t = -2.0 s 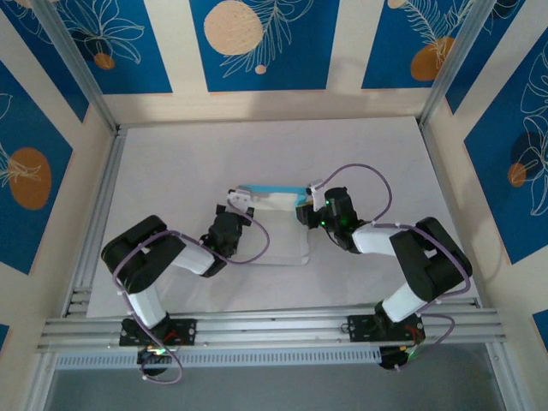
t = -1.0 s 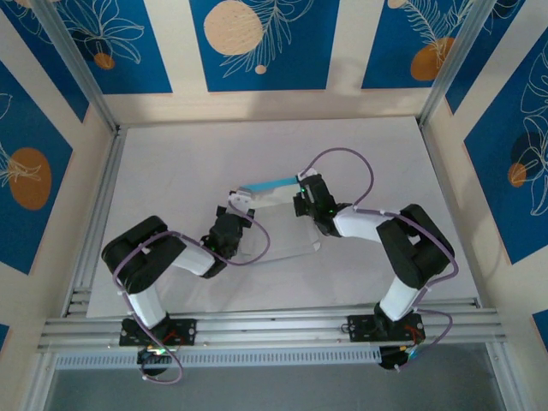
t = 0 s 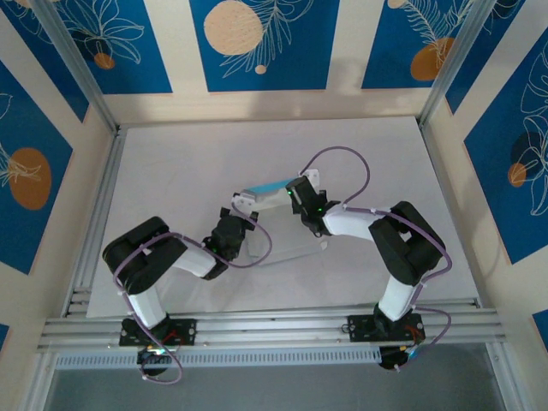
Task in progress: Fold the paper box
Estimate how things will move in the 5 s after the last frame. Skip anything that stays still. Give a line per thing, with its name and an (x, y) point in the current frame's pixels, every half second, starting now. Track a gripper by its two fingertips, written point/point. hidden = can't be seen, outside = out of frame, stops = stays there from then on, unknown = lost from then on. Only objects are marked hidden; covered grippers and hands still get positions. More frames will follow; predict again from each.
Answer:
blue and white paper box: (281, 222) (282, 222) (282, 224) (282, 224) (282, 225) (284, 226) (285, 227) (288, 229) (290, 232) stops
robot's left gripper: (246, 194)/(247, 194) (248, 194)/(248, 195) (248, 194)/(249, 194) (247, 194)/(247, 194) (248, 194)/(249, 194) (251, 195)/(251, 195) (252, 195)/(253, 195) (255, 196)/(255, 196) (256, 197)/(264, 201) (251, 198)/(266, 206) (252, 196)/(267, 205)
robot's right gripper: (309, 194)/(310, 194) (310, 194)/(311, 194) (312, 202)/(328, 201) (311, 210)/(328, 208) (320, 181)/(333, 182) (305, 183)/(317, 184) (309, 183)/(317, 184) (283, 185)/(288, 185) (277, 194)/(281, 195) stops

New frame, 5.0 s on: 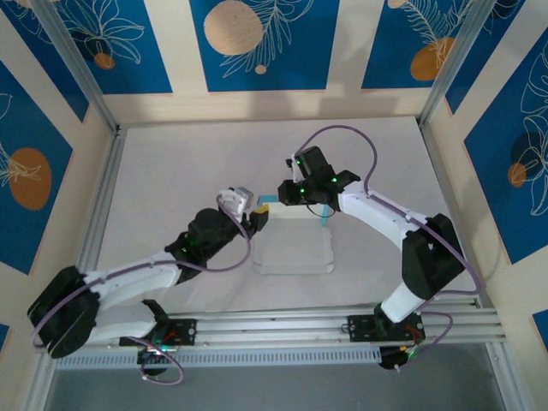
blue and white paper box: (294, 234) (294, 234) (294, 235) (293, 235) (292, 235) (292, 235) (292, 235) (291, 235) (290, 235) (290, 227) (290, 216)
robot's left gripper: (252, 196)/(267, 206) (247, 191)/(261, 191) (258, 203)/(266, 201) (259, 203)/(264, 201) (260, 201)/(263, 201) (260, 201)/(263, 200) (259, 201)/(263, 200) (258, 199)/(262, 199) (260, 196)/(263, 195) stops
robot's right gripper: (281, 195)/(286, 195) (281, 197)/(286, 196) (280, 198)/(284, 197) (280, 198)/(284, 198) (277, 198)/(290, 196) (262, 247)/(272, 238) (266, 196)/(277, 185) (314, 194)/(338, 179) (315, 230)/(336, 223) (317, 220)/(335, 216) (323, 209)/(324, 209)

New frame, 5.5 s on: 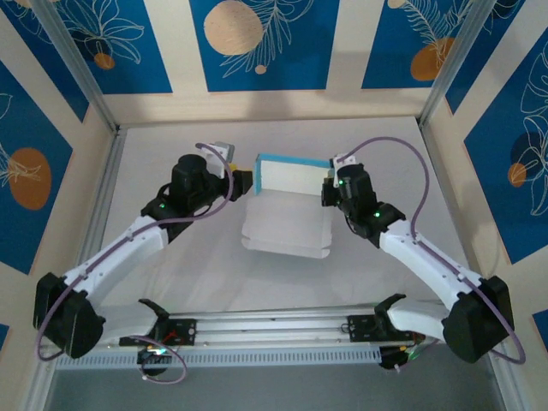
blue and white paper box: (290, 205) (293, 202) (294, 207) (293, 207) (294, 208) (291, 207) (286, 206) (281, 205) (274, 201) (278, 212) (282, 222)
robot's left gripper: (237, 167)/(252, 172) (240, 168)/(254, 176) (250, 177)/(257, 182) (249, 170)/(256, 174) (258, 177)/(262, 180) (259, 175)/(263, 178) (260, 176)/(260, 176) (259, 176)/(259, 176) (256, 168)/(256, 168) (253, 170)/(264, 177) (255, 184)/(272, 194)
robot's right gripper: (329, 180)/(331, 180) (331, 181)/(332, 181) (331, 189)/(332, 189) (334, 189)/(335, 189) (335, 190)/(336, 190) (333, 191)/(334, 191) (331, 192)/(332, 192) (325, 196)/(326, 196) (319, 195)/(320, 195) (321, 195)/(322, 195) (318, 211)/(319, 211)

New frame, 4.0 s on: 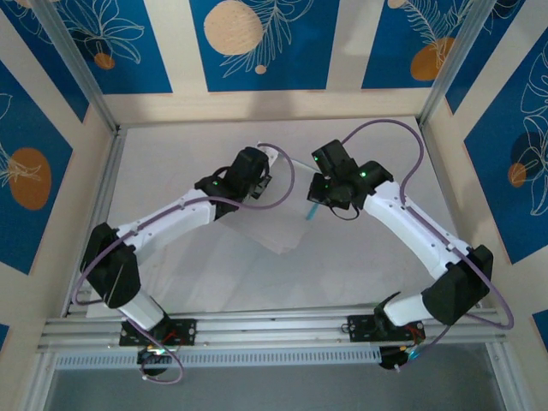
blue and white paper box: (274, 201) (278, 212) (282, 222) (285, 253) (289, 251) (289, 250) (289, 250) (287, 249) (278, 238) (281, 231) (287, 226)
robot's left gripper: (256, 168)/(256, 168) (253, 170)/(264, 177) (255, 183)/(273, 194) (235, 220)/(251, 226) (234, 224)/(250, 228) (229, 214)/(250, 219) (250, 215)/(267, 218) (247, 217)/(263, 216) (249, 233)/(263, 228) (245, 230)/(261, 223) (242, 186)/(256, 187)
robot's right gripper: (319, 195)/(320, 195) (321, 195)/(322, 195) (318, 211)/(319, 211) (312, 237)/(313, 236) (314, 231)/(315, 230) (299, 221)/(318, 204) (365, 197)/(377, 202) (341, 247)/(342, 248) (306, 196)/(307, 197) (270, 165)/(278, 171) (328, 195)/(336, 201)

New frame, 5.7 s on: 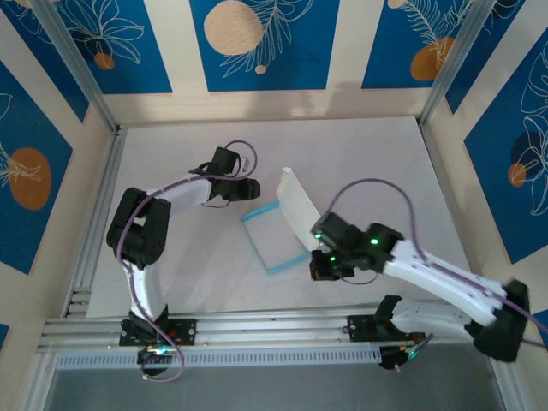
blue and white paper box: (287, 226) (287, 226) (282, 216) (278, 205) (274, 200) (272, 211) stops
robot's left gripper: (247, 194)/(258, 192) (247, 201)/(257, 199) (241, 212)/(250, 209) (231, 215)/(243, 212) (234, 209)/(244, 208) (230, 227)/(242, 225) (232, 216)/(241, 215) (235, 218)/(241, 218) (232, 221)/(240, 220) (235, 223)/(242, 222) (236, 225)/(242, 224)
robot's right gripper: (315, 273)/(315, 273) (297, 276)/(298, 276) (300, 254)/(301, 254) (312, 232)/(313, 232) (315, 227)/(316, 227) (319, 237)/(319, 237) (312, 227)/(312, 227) (303, 220)/(305, 221) (301, 222)/(304, 223) stops

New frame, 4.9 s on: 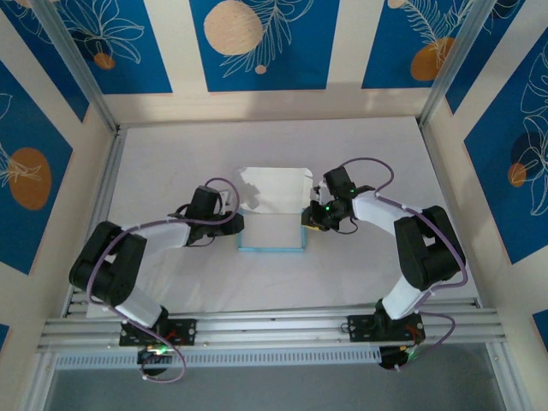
robot's left gripper: (236, 224)/(243, 223) (237, 226)/(242, 225) (239, 225)/(242, 224) (240, 222)/(242, 222) (241, 224)/(243, 224) (242, 225)/(244, 226) (239, 224)/(250, 226) (232, 211)/(249, 215) (222, 176)/(236, 184) (232, 171)/(241, 178) (234, 181)/(240, 185)
robot's right gripper: (302, 224)/(307, 225) (303, 225)/(307, 226) (301, 226)/(302, 227) (300, 226)/(301, 226) (300, 226)/(301, 226) (301, 226)/(302, 226) (301, 225)/(306, 226) (311, 210)/(322, 211) (305, 186)/(315, 179) (302, 188)/(311, 181) (300, 188)/(301, 187)

